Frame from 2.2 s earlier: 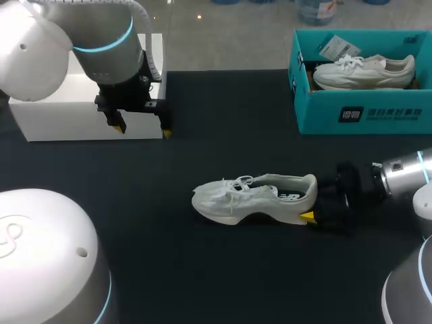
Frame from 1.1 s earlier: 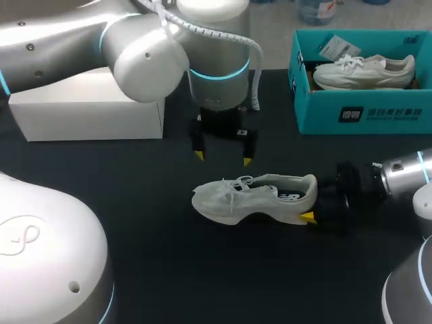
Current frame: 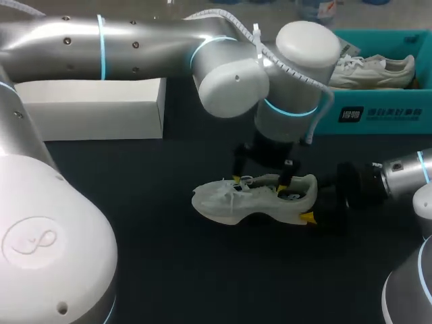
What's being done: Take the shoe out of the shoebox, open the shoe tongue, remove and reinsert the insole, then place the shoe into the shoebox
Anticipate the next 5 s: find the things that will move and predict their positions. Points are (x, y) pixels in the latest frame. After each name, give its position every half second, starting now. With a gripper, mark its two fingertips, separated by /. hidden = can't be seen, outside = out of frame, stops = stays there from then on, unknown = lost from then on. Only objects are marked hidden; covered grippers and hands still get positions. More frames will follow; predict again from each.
robot's left gripper: (240, 182)/(275, 188) (246, 183)/(280, 190) (254, 184)/(267, 187) (245, 168)/(246, 168) (234, 168)/(239, 169) (232, 176)/(260, 178) (248, 178)/(256, 179) (232, 167)/(234, 167) (213, 170)/(215, 170) (207, 166)/(224, 168) (197, 146)/(230, 158)

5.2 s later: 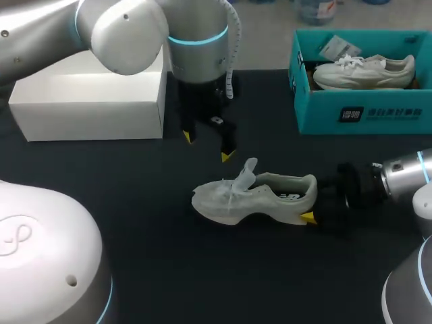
robot's left gripper: (195, 141)/(224, 159) (196, 140)/(218, 163) (212, 134)/(229, 162) (245, 157)/(253, 177) (265, 183)/(265, 184) (275, 179)/(275, 179) (274, 180)/(274, 181) (268, 198)/(268, 198) (267, 202)/(268, 204) (269, 195)/(271, 203) (267, 202)/(269, 212)

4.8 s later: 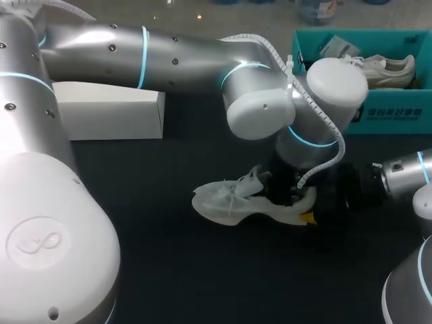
blue insole: hidden hidden hidden hidden (255, 195) (257, 195) (259, 197) (261, 198) (264, 197) (271, 194) (277, 179)
robot's left gripper: (269, 196)/(271, 205) (265, 206)/(266, 210) (263, 204)/(263, 205) (263, 196)/(263, 197) (262, 189)/(262, 190) (266, 190)/(266, 191) (268, 187)/(270, 197) (274, 196)/(276, 206) (280, 194)/(282, 203) (289, 192)/(289, 194) (302, 162)/(303, 164)

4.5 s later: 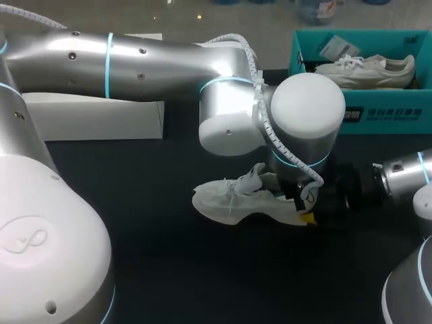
blue insole: (271, 194) (277, 179) (286, 141) (285, 107) (282, 104) (279, 98) (265, 76) (252, 57) (245, 52) (238, 47) (236, 46)
robot's left gripper: (289, 192)/(289, 194) (302, 162)/(303, 164) (307, 107)/(309, 109) (297, 72)/(299, 73) (296, 71)/(298, 73) (296, 63)/(297, 64) (269, 37)/(270, 37) (258, 10)/(259, 10) outside outside outside

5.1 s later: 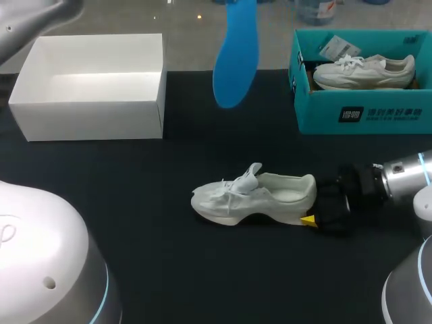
robot's right gripper: (302, 220)/(301, 193) (310, 219)/(309, 191) (318, 208)/(317, 179) (317, 196)/(315, 167) (324, 198)/(322, 167) (338, 200)/(336, 169) (341, 198)/(338, 168) (341, 198)/(338, 168) (337, 194)/(333, 164) (310, 183)/(310, 155) (297, 186)/(296, 159)

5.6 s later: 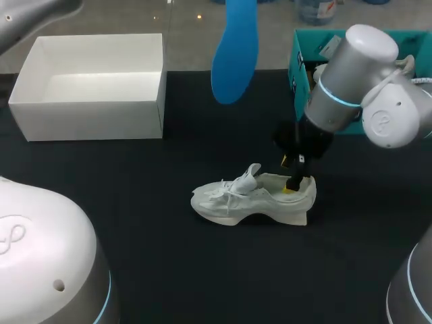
white sneaker: (254, 198) (255, 196) (256, 194) (262, 187) (269, 181) (271, 174) (268, 168) (265, 167) (264, 166) (261, 165) (263, 169)
robot's right gripper: (286, 192)/(285, 169) (286, 185)/(285, 179) (286, 179)/(285, 178) (299, 159)/(299, 157) (302, 156)/(302, 155) (303, 157)/(303, 156) (300, 167)/(301, 166) (298, 169)/(299, 168) (299, 171)/(300, 170) (293, 179)/(294, 179) (292, 190)/(294, 190)

